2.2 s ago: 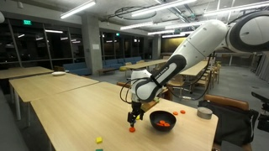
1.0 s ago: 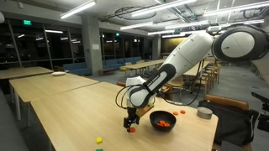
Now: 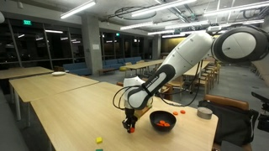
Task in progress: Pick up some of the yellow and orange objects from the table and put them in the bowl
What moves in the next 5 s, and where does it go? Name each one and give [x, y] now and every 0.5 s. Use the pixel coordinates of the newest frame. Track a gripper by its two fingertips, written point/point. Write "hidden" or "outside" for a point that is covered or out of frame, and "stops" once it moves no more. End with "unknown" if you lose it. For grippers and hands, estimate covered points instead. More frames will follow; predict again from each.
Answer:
orange ring: [132, 130] [133, 126] [145, 115] [156, 116] [162, 117] [160, 120] [157, 122] stops
gripper: [133, 128]/[129, 132] [134, 125]/[130, 128] [145, 114]/[142, 117] [159, 114]/[155, 117] [166, 114]/[162, 117] [169, 109]/[161, 113] [172, 105]/[161, 108] [178, 107]/[167, 107] [180, 111]/[168, 110] [184, 113]/[172, 112] [185, 114]/[174, 112]

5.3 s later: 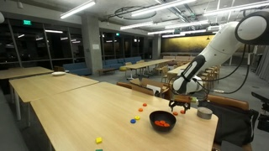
orange ring: [175, 113] [175, 113] [175, 113] [175, 113] [175, 113] [173, 113] [167, 111] [159, 109] [156, 114] [162, 122] [165, 125]
gripper: [184, 113]/[173, 111] [182, 112]/[171, 110] [181, 112]/[170, 111] [179, 113]/[168, 112] [177, 113]/[170, 113] [176, 113]/[171, 113] [169, 108]/[164, 108] [161, 105]/[156, 105] [157, 114]/[152, 114] [163, 116]/[156, 117] [170, 111]/[159, 115]

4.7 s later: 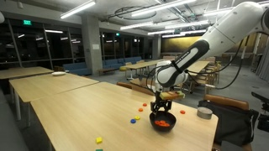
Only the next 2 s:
gripper: [165, 116]/[156, 118] [173, 106]/[162, 112] [182, 99]/[176, 108] [190, 93]/[188, 104] [197, 94]/[194, 102]

